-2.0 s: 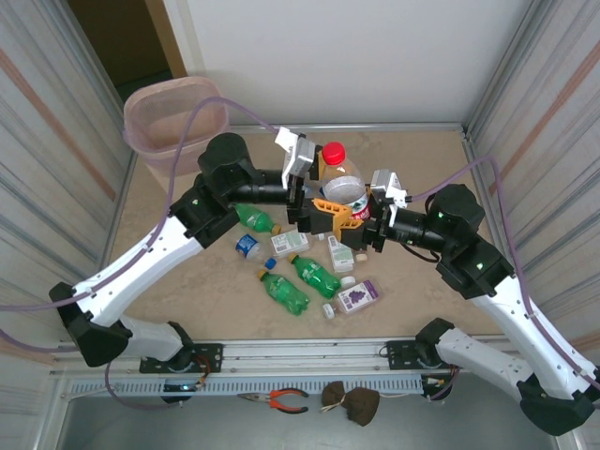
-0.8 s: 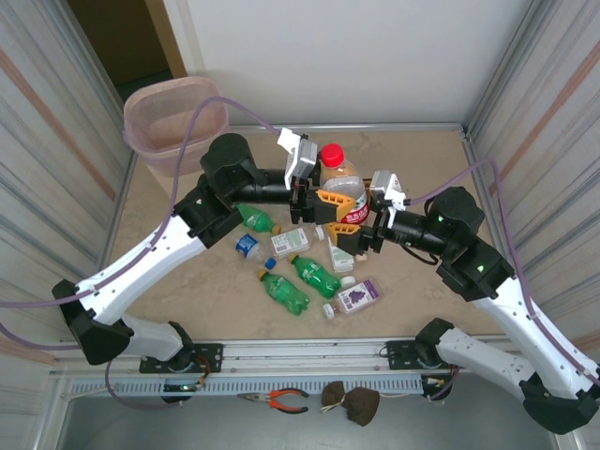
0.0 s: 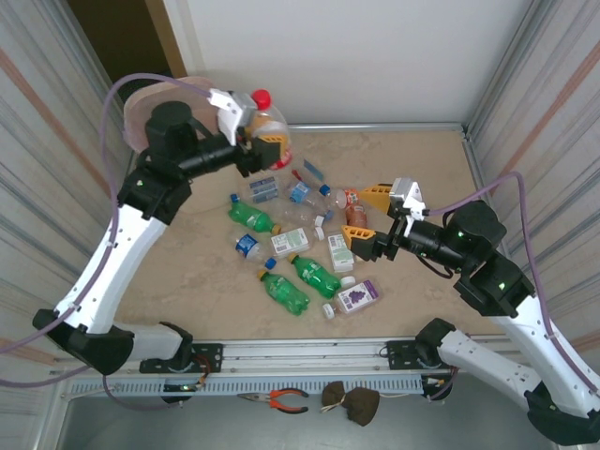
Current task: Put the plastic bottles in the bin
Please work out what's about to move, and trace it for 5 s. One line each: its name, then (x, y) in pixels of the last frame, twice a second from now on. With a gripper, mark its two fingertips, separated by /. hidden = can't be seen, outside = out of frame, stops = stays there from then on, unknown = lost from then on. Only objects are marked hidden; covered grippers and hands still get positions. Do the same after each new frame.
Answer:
red-capped cola bottle: (270, 133) (204, 106) (185, 109) (192, 131) (196, 142) hidden hidden hidden hidden hidden hidden
robot's left gripper: (273, 123)/(287, 140) (181, 89)/(198, 92) (176, 100)/(192, 97) (191, 141)/(205, 137) (198, 166)/(213, 162) (195, 179)/(214, 175) (184, 176)/(210, 173) (177, 151)/(207, 148) (168, 118)/(200, 115) (172, 114)/(202, 112) (179, 147)/(207, 146)
robot's right gripper: (343, 225)/(360, 195) (343, 225)/(360, 196) (344, 224)/(360, 197) (344, 223)/(361, 197) (343, 226)/(359, 201) (343, 227)/(359, 202) (342, 227)/(359, 202) (342, 227)/(359, 202) (341, 223)/(358, 200) (340, 215)/(363, 201) (354, 214)/(376, 213)

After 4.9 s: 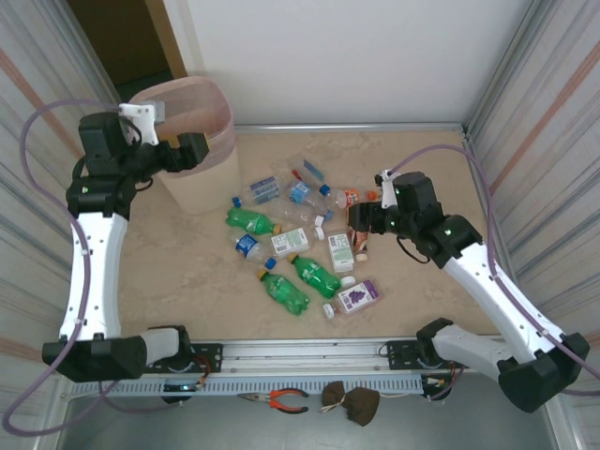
brown coffee bottle: (358, 232) (358, 232) (358, 232) (358, 232) (360, 231) (366, 220) (362, 203) (351, 201) (343, 208) (335, 216) (333, 216)
robot's left gripper: (177, 139)/(206, 139) (190, 179)/(215, 176) (199, 191)/(221, 186) (204, 195)/(226, 190) (208, 196)/(229, 190) (218, 180)/(238, 180) (250, 167)/(265, 181) (300, 180)/(304, 214) (342, 208)/(334, 247) (343, 214)/(336, 244) (343, 215)/(337, 241)
robot's right gripper: (352, 212)/(374, 209) (356, 220)/(377, 222) (351, 214)/(373, 215) (346, 217)/(366, 217) (348, 218)/(365, 218) (358, 199)/(376, 198) (347, 184)/(365, 177) (341, 192)/(353, 173) (330, 218)/(335, 192) (327, 225)/(330, 198) (327, 226)/(331, 196)

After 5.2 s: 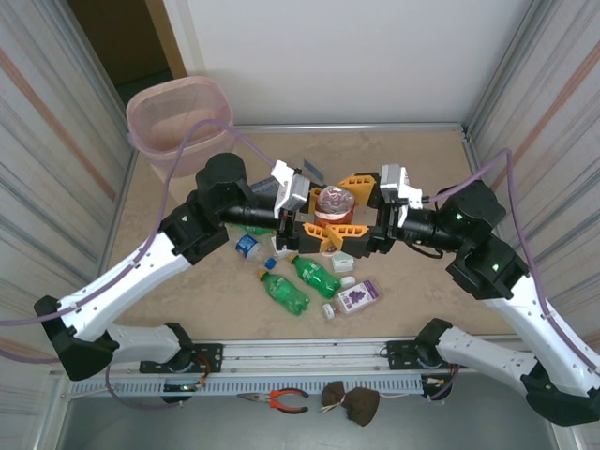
brown coffee bottle: (334, 216) (311, 188) (231, 127) (175, 95) (169, 117) (173, 128) (178, 138) (181, 144) hidden hidden hidden
robot's left gripper: (342, 212)/(338, 237) (313, 181)/(322, 203) (227, 120)/(245, 128) (168, 90)/(186, 90) (158, 116)/(176, 113) (167, 152)/(183, 147) (171, 161)/(192, 155) (172, 159)/(200, 151) (167, 131)/(195, 122) (170, 116)/(197, 112) (191, 158)/(214, 163)
robot's right gripper: (329, 225)/(337, 189) (346, 224)/(361, 189) (346, 222)/(362, 189) (348, 222)/(364, 189) (349, 222)/(365, 190) (351, 224)/(366, 193) (349, 227)/(364, 197) (349, 228)/(364, 198) (352, 226)/(367, 198) (340, 227)/(356, 202) (332, 252)/(348, 230)

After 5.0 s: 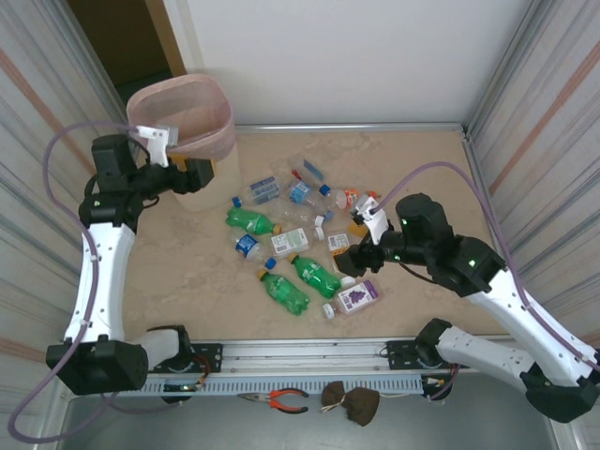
clear bottle with white label: (341, 256) (341, 256) (341, 256) (341, 256) (342, 255) (343, 247) (348, 225) (341, 215) (330, 217) stops
robot's left gripper: (192, 159)/(214, 164) (200, 190)/(221, 194) (197, 189)/(219, 192) (193, 186)/(213, 188) (192, 185)/(212, 187) (193, 185)/(212, 187) (204, 183)/(220, 189) (257, 181)/(268, 203) (303, 192)/(307, 229) (332, 210)/(328, 251) (338, 214)/(334, 248)
robot's right gripper: (332, 253)/(348, 231) (327, 252)/(348, 241) (328, 244)/(355, 238) (324, 246)/(349, 241) (328, 245)/(348, 241) (328, 237)/(348, 232) (334, 205)/(356, 201) (329, 202)/(346, 190) (323, 219)/(333, 195) (322, 224)/(330, 195) (323, 224)/(330, 194)

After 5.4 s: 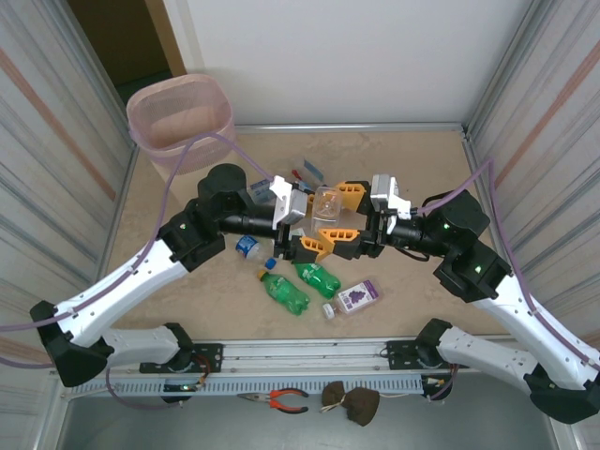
clear bottle with white label: (325, 217) (303, 193) (253, 142) (202, 103) (193, 109) (203, 129) (203, 141) (200, 146) hidden hidden hidden
robot's left gripper: (335, 216)/(333, 247) (317, 199)/(323, 228) (243, 139)/(262, 158) (185, 97)/(208, 109) (184, 110)/(204, 116) (195, 139)/(212, 147) (196, 145)/(216, 157) (196, 136)/(217, 146) (190, 108)/(212, 118) (197, 146)/(217, 154) (205, 186)/(223, 192)
robot's right gripper: (321, 227)/(328, 196) (339, 229)/(355, 192) (345, 227)/(364, 193) (335, 225)/(352, 194) (344, 227)/(361, 195) (336, 227)/(354, 195) (322, 223)/(340, 192) (331, 218)/(352, 190) (349, 233)/(372, 206) (360, 237)/(388, 236) (374, 260)/(393, 285)

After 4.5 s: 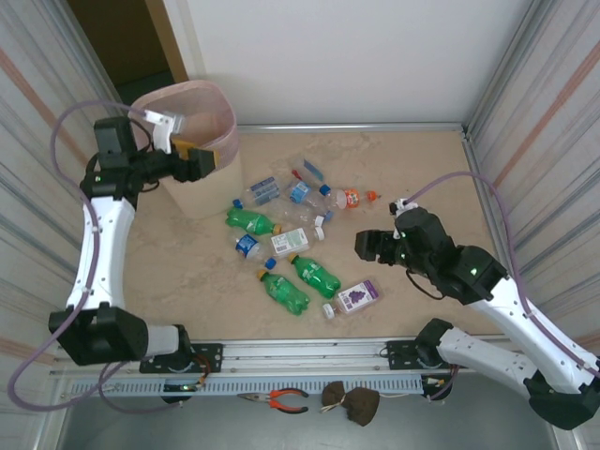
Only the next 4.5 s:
grape juice bottle with purple label: (353, 298) (353, 298) (353, 298) (353, 298) (357, 296) (377, 285) (389, 261) (375, 232) (347, 217) (335, 220)
robot's left gripper: (198, 147)/(218, 155) (205, 186)/(223, 193) (204, 188)/(223, 195) (204, 189)/(224, 196) (204, 189)/(224, 196) (204, 189)/(224, 196) (213, 192)/(230, 200) (252, 197)/(260, 215) (305, 199)/(299, 237) (339, 210)/(323, 253)
robot's right gripper: (361, 238)/(389, 237) (374, 260)/(393, 285) (362, 277)/(378, 304) (358, 277)/(373, 302) (363, 281)/(374, 302) (383, 274)/(395, 293) (398, 228)/(419, 239) (361, 216)/(382, 206) (337, 217)/(346, 191) (322, 233)/(324, 201)

